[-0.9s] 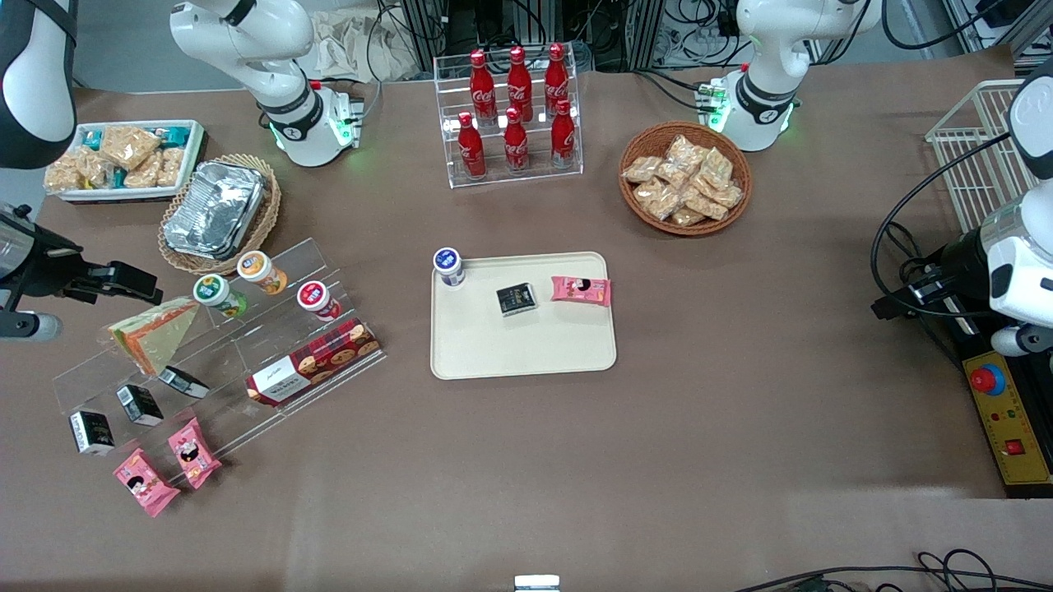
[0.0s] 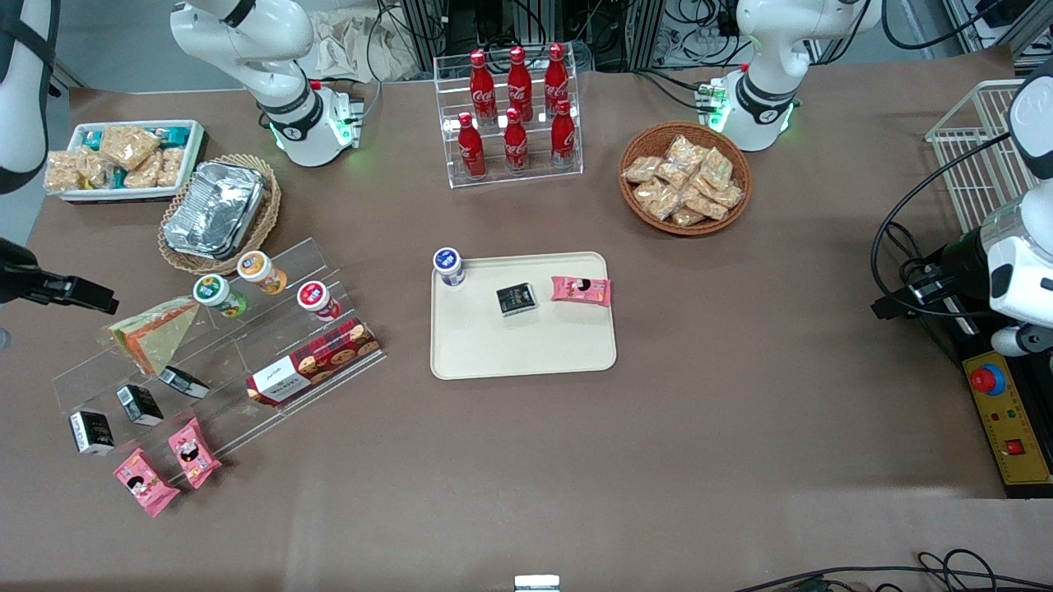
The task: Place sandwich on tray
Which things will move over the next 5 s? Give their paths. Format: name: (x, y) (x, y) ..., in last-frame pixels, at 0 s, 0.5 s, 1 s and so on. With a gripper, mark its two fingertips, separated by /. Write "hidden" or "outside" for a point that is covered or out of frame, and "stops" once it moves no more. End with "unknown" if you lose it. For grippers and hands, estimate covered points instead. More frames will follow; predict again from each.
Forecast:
wrapped triangular sandwich: (155, 334) (155, 334) (155, 334) (155, 334) (148, 327) (123, 304) (141, 290) (268, 298) (394, 306) (489, 331) (508, 344)
gripper: (55, 298)/(114, 308) (73, 311)/(124, 326) (97, 322)/(144, 336) (121, 330)/(164, 344) (136, 335)/(162, 344) (127, 327)/(144, 332) (108, 292)/(121, 296) (247, 283)/(257, 291) (402, 302)/(408, 313) (475, 327)/(477, 338) (495, 340)/(496, 351)

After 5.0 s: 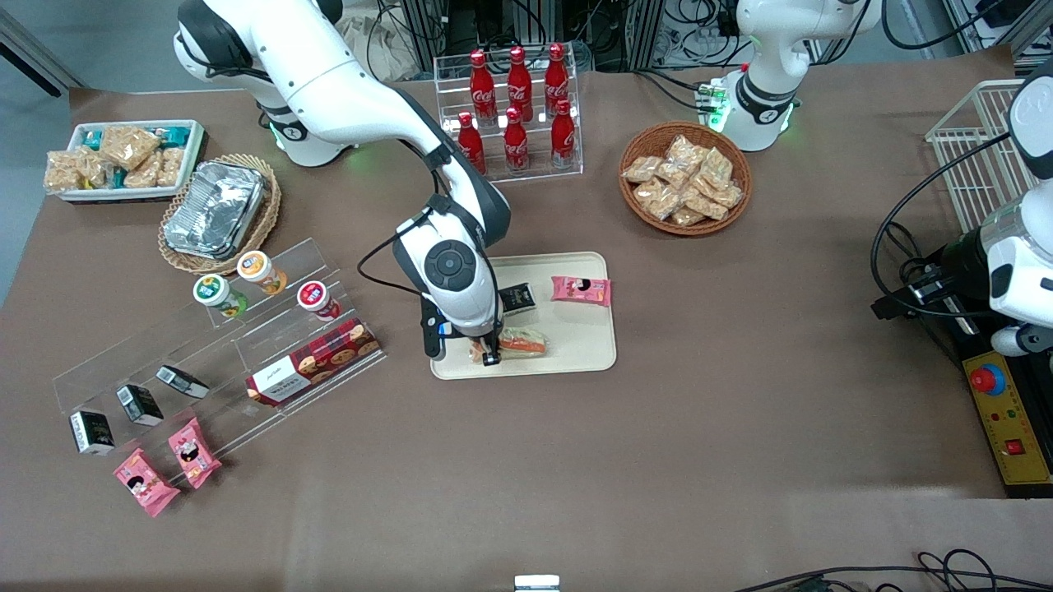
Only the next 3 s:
gripper: (495, 340)/(496, 351) (498, 340)/(501, 359) (489, 333)/(498, 373) (495, 332)/(505, 372) (470, 310)/(494, 349) (343, 314)/(388, 340) (246, 310)/(300, 321)

